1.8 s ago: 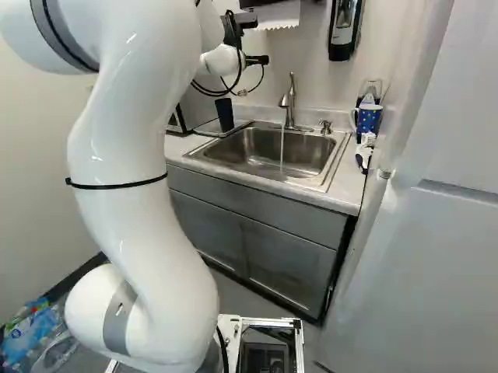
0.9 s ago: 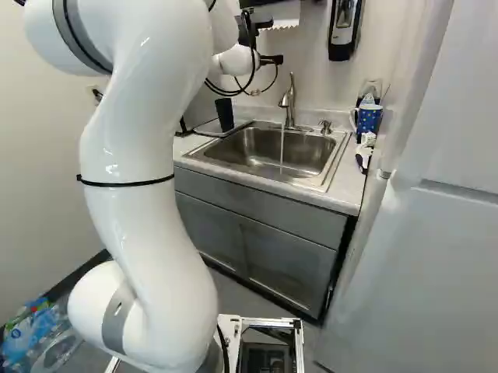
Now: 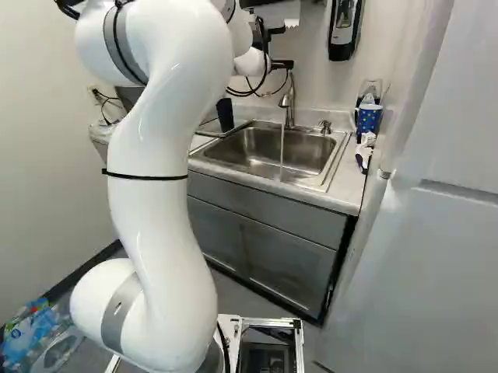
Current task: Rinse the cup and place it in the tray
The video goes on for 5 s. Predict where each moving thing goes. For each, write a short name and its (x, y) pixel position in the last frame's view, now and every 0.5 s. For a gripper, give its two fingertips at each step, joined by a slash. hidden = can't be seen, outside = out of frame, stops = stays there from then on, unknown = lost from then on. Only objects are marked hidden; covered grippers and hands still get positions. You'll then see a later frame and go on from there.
black robot gripper: (293, 64)/(261, 65) (295, 67)/(264, 67) (296, 68)/(265, 68) (294, 70)/(263, 69) (294, 72)/(262, 71) (294, 74)/(262, 72) (296, 73)/(263, 71) (298, 72)/(264, 70) (299, 71)/(264, 69) (299, 71)/(262, 69) (297, 77)/(258, 75)

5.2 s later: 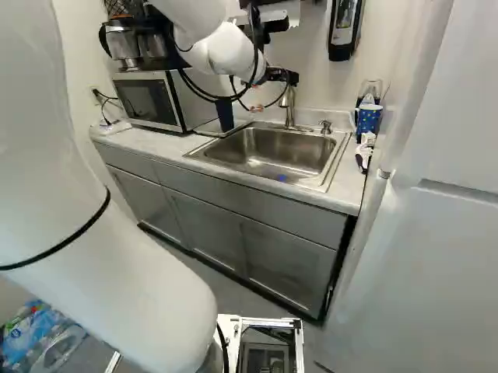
metal faucet handle: (290, 85) (290, 85) (290, 85) (292, 85) (293, 85) (297, 85) (308, 84) (317, 83) (316, 81) (311, 81) (304, 81)
black robot gripper: (296, 80)/(257, 78) (292, 106)/(250, 104) (287, 124)/(245, 120) stops

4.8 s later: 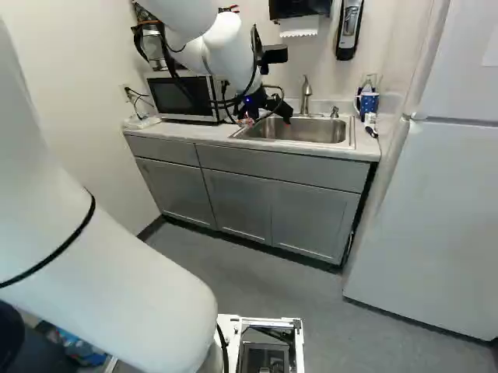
black robot gripper: (287, 125)/(245, 120) (287, 125)/(245, 120) (287, 125)/(245, 120) (286, 127)/(245, 122) (281, 132)/(242, 128) (275, 142)/(237, 138) (268, 152)/(232, 149) (261, 162)/(227, 160) (254, 171)/(221, 170) (250, 177)/(216, 177) (248, 179)/(214, 179)

